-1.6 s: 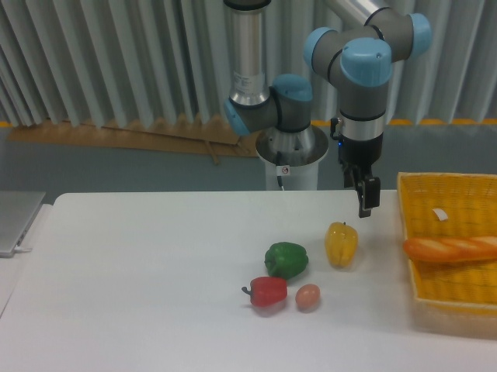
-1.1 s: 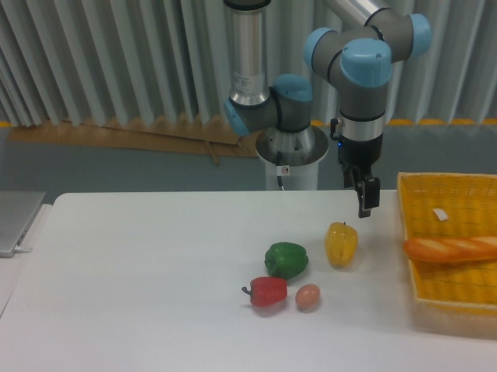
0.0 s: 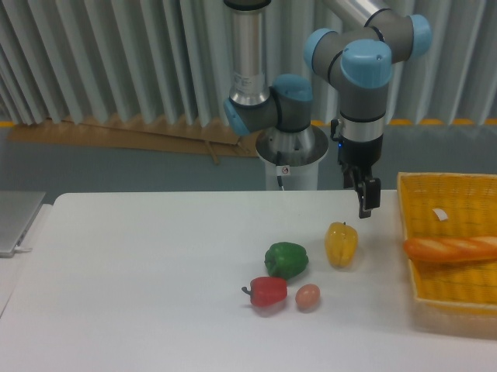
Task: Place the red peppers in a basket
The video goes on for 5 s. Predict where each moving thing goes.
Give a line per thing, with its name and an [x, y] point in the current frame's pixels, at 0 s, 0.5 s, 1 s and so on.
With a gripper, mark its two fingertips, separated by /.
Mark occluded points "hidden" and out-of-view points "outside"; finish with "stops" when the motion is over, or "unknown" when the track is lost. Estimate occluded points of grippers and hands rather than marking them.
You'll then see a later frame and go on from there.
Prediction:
gripper: [364, 216]/[349, 189] [366, 219]/[346, 193] [362, 223]/[341, 197] [363, 225]/[342, 199] [354, 229]/[330, 204] [347, 230]/[324, 205] [327, 235]/[304, 210] [316, 241]/[294, 216] [315, 247]/[293, 222] [292, 259]/[269, 236] [289, 275]/[265, 253]

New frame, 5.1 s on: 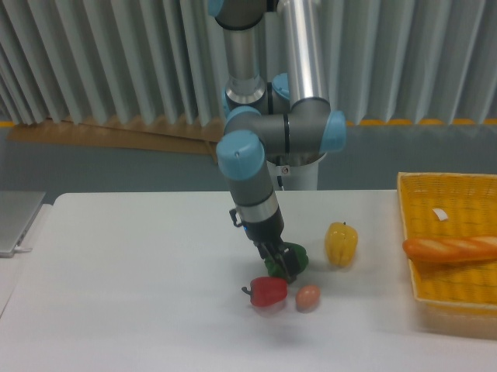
red bell pepper: [268, 291] [268, 291] [267, 292] [268, 293] [269, 294] [272, 296] [273, 296] [276, 288] [279, 281] [297, 269] [326, 254]
gripper: [290, 280]/[266, 258] [296, 293]/[272, 269] [285, 301]/[263, 276] [280, 307]/[259, 282] [281, 306]/[260, 281] [284, 305]/[267, 285] [284, 305]/[270, 289] [282, 301]/[273, 291] [286, 291]/[279, 283] [297, 274]/[289, 267] [333, 250]/[325, 243]

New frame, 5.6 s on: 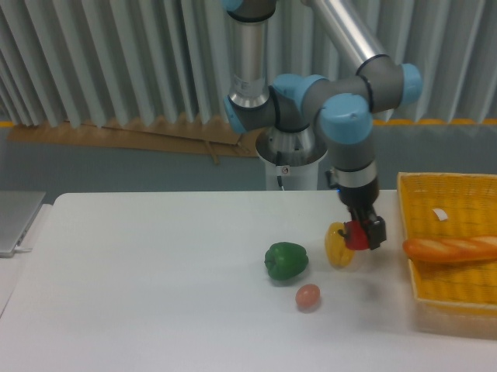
red bell pepper: [361, 235] [395, 225] [429, 215] [457, 203] [472, 205] [481, 217] [479, 221] [474, 222] [468, 224] stops
gripper: [371, 241]/[364, 232] [405, 232]/[400, 223] [435, 225]/[430, 215] [465, 211]/[462, 202] [477, 213]/[476, 204] [488, 227]/[487, 217] [486, 231]/[484, 219] [489, 236]/[485, 208] [478, 240]/[470, 213] [470, 244]/[455, 217] [458, 232]/[443, 206]

